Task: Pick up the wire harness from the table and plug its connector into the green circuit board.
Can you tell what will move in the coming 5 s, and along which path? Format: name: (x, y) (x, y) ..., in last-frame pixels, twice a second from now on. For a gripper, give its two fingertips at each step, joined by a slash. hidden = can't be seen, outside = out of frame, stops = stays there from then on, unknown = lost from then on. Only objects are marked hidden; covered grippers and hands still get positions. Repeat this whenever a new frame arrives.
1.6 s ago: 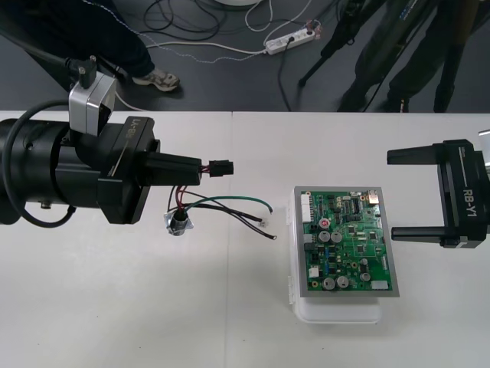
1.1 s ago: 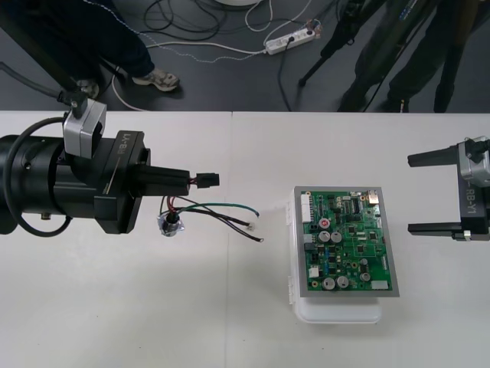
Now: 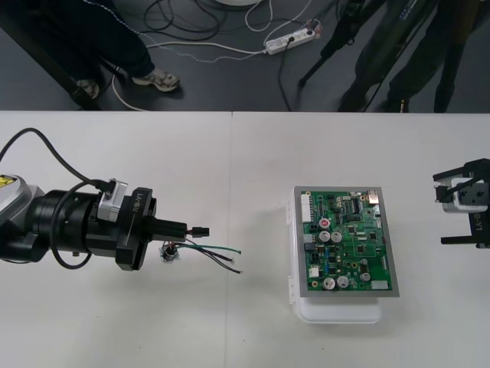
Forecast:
wire harness with black connector: (194, 249) (213, 256) (230, 260) (242, 262) (249, 262) (256, 259) (261, 255) (264, 255) (265, 255) (266, 255) (271, 258)
robot's left gripper: (181, 237)/(182, 236) (202, 246)/(202, 245) (219, 252)/(219, 251) (231, 254)/(231, 253) (241, 253)/(241, 252) (251, 252)/(251, 250) (260, 248)/(260, 247) (263, 247)/(263, 245) (265, 246)/(265, 245) (267, 246)/(268, 245) (274, 252)/(274, 251)
robot's right gripper: (441, 233)/(435, 179) (445, 244)/(436, 191) (435, 263)/(420, 213) (430, 270)/(416, 221) (417, 261)/(410, 213) (413, 262)/(406, 214) (396, 267)/(389, 219) (391, 268)/(384, 221) stops

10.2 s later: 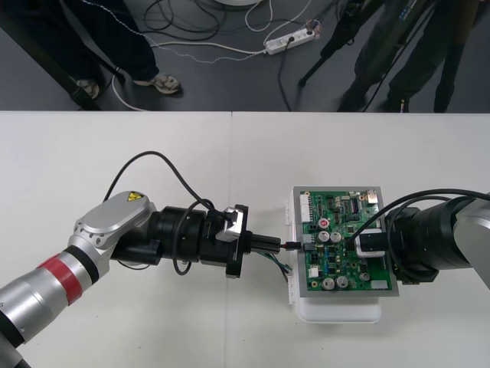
robot's left gripper: (275, 252)/(275, 251) (275, 252)/(275, 251) (275, 252)/(275, 250) (276, 251)/(276, 250) (278, 253)/(278, 252) (282, 255)/(282, 253) (285, 254)/(286, 252) (286, 253)/(286, 252) (286, 259)/(287, 245) (285, 274)/(288, 223) (256, 261)/(258, 212)

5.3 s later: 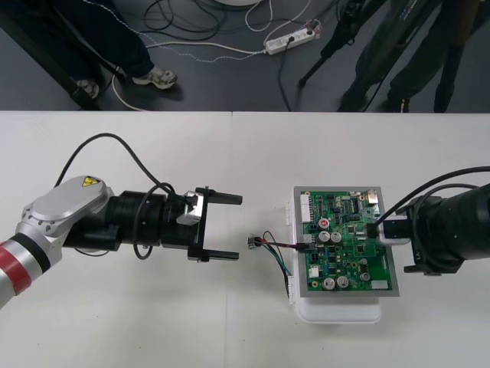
robot's left gripper: (234, 258)/(238, 208) (184, 248)/(190, 197) (146, 248)/(156, 191) (110, 225)/(121, 160) (98, 232)/(115, 166) (99, 233)/(114, 168) (101, 234)/(114, 173) (101, 235)/(112, 175) stops
robot's right gripper: (406, 262)/(398, 213) (449, 239)/(440, 188) (450, 223)/(443, 169) (442, 219)/(433, 160) (437, 228)/(425, 164) (438, 244)/(422, 177) (439, 244)/(425, 179) stops

